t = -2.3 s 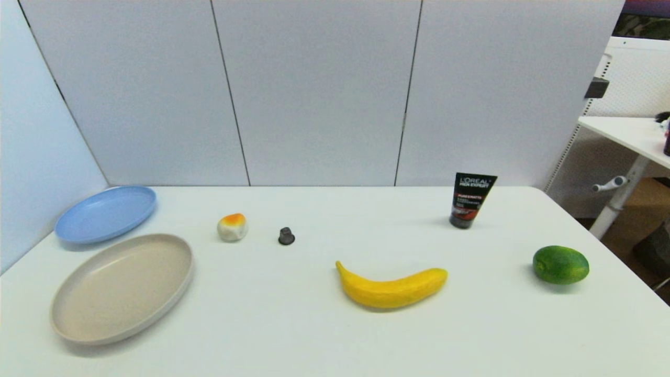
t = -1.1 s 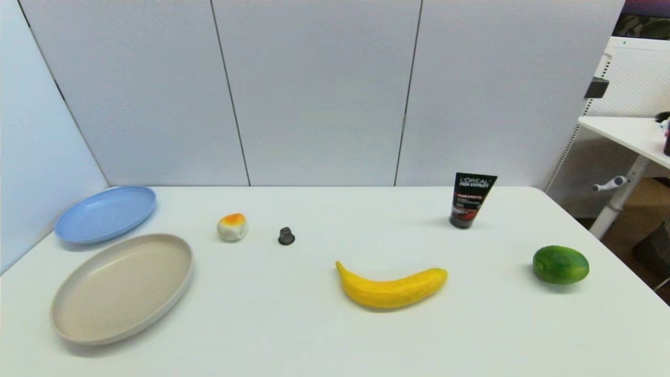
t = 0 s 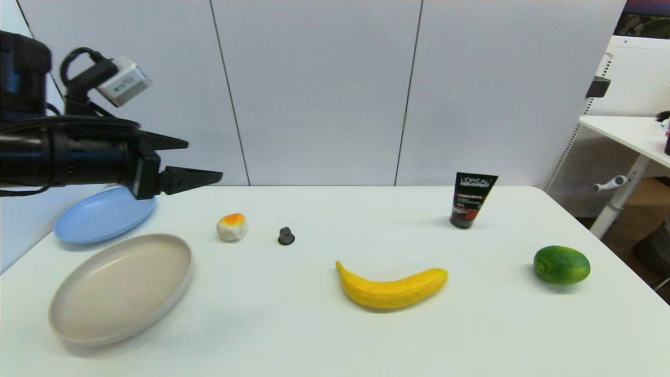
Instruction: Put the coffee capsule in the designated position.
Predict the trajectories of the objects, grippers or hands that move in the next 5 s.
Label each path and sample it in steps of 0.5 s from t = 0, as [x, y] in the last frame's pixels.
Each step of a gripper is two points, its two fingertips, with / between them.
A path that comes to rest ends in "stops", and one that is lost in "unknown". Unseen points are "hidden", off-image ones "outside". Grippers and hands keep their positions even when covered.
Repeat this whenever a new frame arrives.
dark coffee capsule: [287, 237] [287, 237] [287, 237] [287, 237] [287, 237] [287, 237] [287, 237] [286, 237] [285, 236] [280, 220] [256, 206]
robot's left gripper: [188, 147]/[222, 177] [249, 175]/[267, 205] [263, 191]/[276, 220] [274, 201]/[286, 229] [279, 211]/[288, 241] [284, 215]/[292, 245] [286, 218]/[294, 248] [286, 224]/[292, 245] [289, 233]/[290, 237] [287, 219]/[289, 223] [270, 198]/[272, 202]

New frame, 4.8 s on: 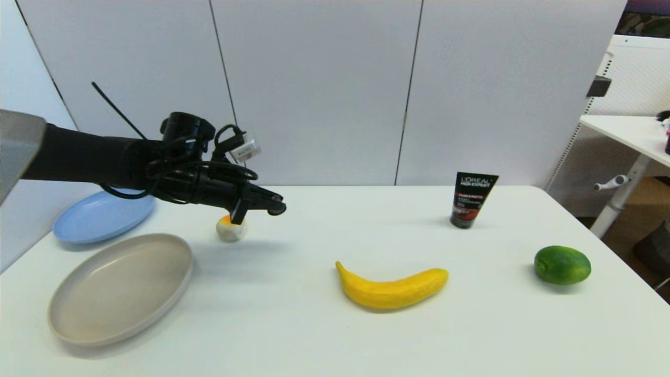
dark coffee capsule: [276, 205] [226, 208] [159, 236] [105, 301] [88, 337] [81, 365] [85, 366] stops
robot's left gripper: [281, 201]/[283, 205] [236, 201]/[238, 206] [165, 229]/[168, 235] [112, 291]/[115, 297] [96, 345]/[100, 352] [89, 359]/[93, 365] [94, 352]/[101, 362] [87, 338]/[105, 366] [55, 297]/[79, 336] [39, 259]/[97, 286] outside/[76, 342]

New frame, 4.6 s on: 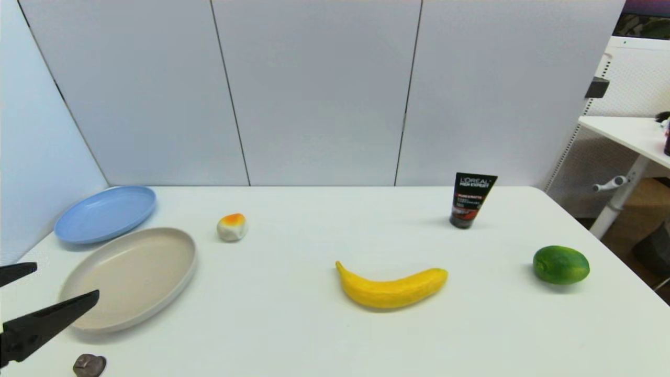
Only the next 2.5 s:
robot's left gripper: [33, 267]/[98, 291] outside/[75, 359] outside outside outside outside

